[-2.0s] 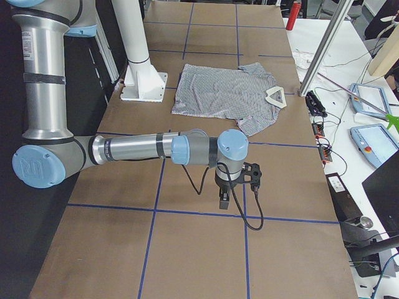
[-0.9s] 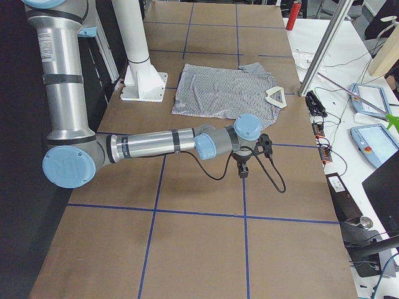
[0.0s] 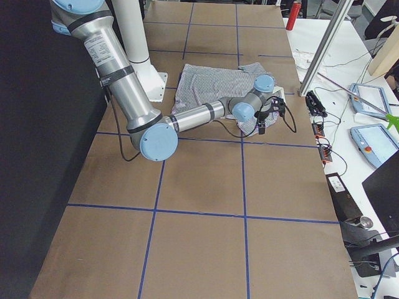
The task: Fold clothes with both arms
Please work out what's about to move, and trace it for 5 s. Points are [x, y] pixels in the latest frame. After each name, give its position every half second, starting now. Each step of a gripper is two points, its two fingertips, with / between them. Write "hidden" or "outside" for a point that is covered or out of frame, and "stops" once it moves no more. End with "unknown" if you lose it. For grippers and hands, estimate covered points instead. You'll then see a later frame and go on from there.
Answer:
robot's left gripper: outside outside outside outside outside outside outside outside outside outside outside/[246, 1]
robot's right gripper: [259, 120]/[260, 134] [249, 120]/[250, 133] [249, 126]/[249, 138] [249, 130]/[249, 138] [249, 133]/[249, 136] [250, 132]/[250, 132] [253, 115]/[253, 115] [253, 98]/[253, 98] [258, 95]/[258, 95] [259, 92]/[259, 97] [256, 87]/[255, 99]

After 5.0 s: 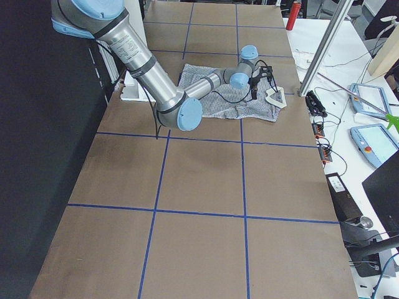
robot's left gripper: outside/[246, 1] [251, 5]/[250, 8] [251, 6]/[250, 9] [252, 10]/[251, 13] [255, 20]/[255, 24] [262, 31]/[263, 36] [266, 40]/[267, 45] [269, 46]/[270, 52] [263, 57]/[264, 64] [260, 59]/[262, 65] [259, 60]/[260, 66]
robot's right gripper: [256, 87]/[255, 99] [253, 83]/[253, 95] [254, 78]/[254, 90] [259, 79]/[258, 91] [260, 90]/[257, 102] [255, 97]/[251, 111] [252, 92]/[248, 106] [252, 90]/[248, 104] [253, 92]/[250, 106] stops

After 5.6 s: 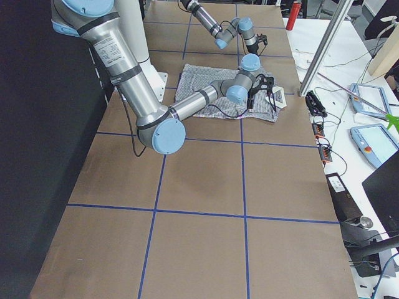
robot's left gripper: [258, 63]/[259, 67] [258, 65]/[258, 66] [260, 62]/[260, 63] [261, 73]/[261, 73] [264, 75]/[267, 77] [256, 68]/[261, 72] [240, 50]/[240, 55] [236, 47]/[236, 51] stops
robot's right gripper: [253, 94]/[251, 108] [253, 94]/[251, 108] [253, 93]/[251, 108] [253, 92]/[251, 106] [253, 93]/[251, 107] [247, 94]/[245, 108] [214, 97]/[209, 111] [186, 97]/[180, 108] [181, 104]/[174, 114] [180, 106]/[173, 116] [176, 106]/[169, 115]

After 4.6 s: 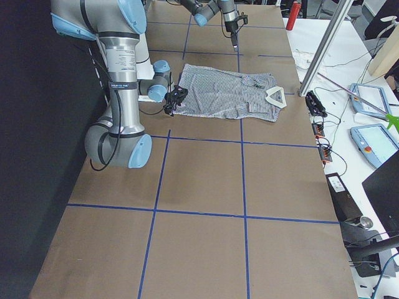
robot's left gripper: [236, 47]/[236, 52] [237, 48]/[236, 52] [237, 48]/[236, 52] [237, 48]/[237, 53] [234, 48]/[235, 53] [212, 47]/[215, 51] [195, 59]/[199, 64] [190, 62]/[194, 67] [188, 63]/[192, 68] [186, 64]/[189, 69] [186, 66]/[187, 69]
robot's right gripper: [179, 106]/[172, 116] [175, 106]/[169, 115] [174, 108]/[169, 115] [172, 111]/[172, 111] [173, 110]/[173, 110] [176, 108]/[176, 108] [177, 107]/[177, 107] stops

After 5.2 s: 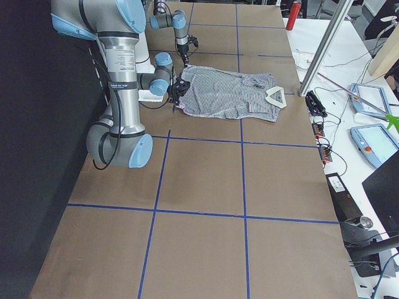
robot's left gripper: [186, 67]/[186, 68] [185, 63]/[185, 63] [170, 56]/[170, 56] [162, 47]/[162, 47] [183, 47]/[183, 47] [203, 50]/[204, 50] [221, 49]/[221, 49] [237, 54]/[237, 55] [244, 56]/[244, 56] [245, 58]/[246, 58] [244, 54]/[248, 59]
robot's right gripper: [178, 104]/[178, 104] [178, 101]/[178, 101] [171, 92]/[170, 93] [165, 88]/[165, 89] [182, 86]/[182, 86] [212, 88]/[212, 89] [236, 96]/[236, 96] [252, 106]/[252, 106] [257, 108]/[257, 108] [258, 105]/[258, 105] [259, 102]/[256, 109]

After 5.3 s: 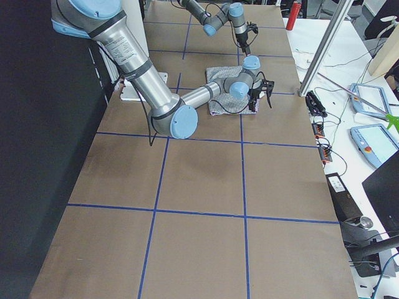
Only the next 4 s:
striped polo shirt: [233, 90] [233, 90] [233, 90] [233, 90] [230, 92] [219, 99] [207, 106] [201, 110] [201, 110]
robot's left gripper: [244, 53]/[248, 59] [244, 51]/[248, 57] [244, 50]/[248, 55] [244, 49]/[247, 55] [244, 49]/[247, 55] [244, 49]/[247, 54] [243, 50]/[246, 55] [228, 54]/[233, 58] [196, 70]/[203, 74]
robot's right gripper: [257, 99]/[253, 111] [233, 99]/[228, 111] [217, 102]/[213, 114] [215, 107]/[211, 116] [212, 111]/[212, 113] [202, 112]/[202, 112] [172, 120]/[172, 120] [176, 106]/[174, 113] [204, 87]/[199, 102]

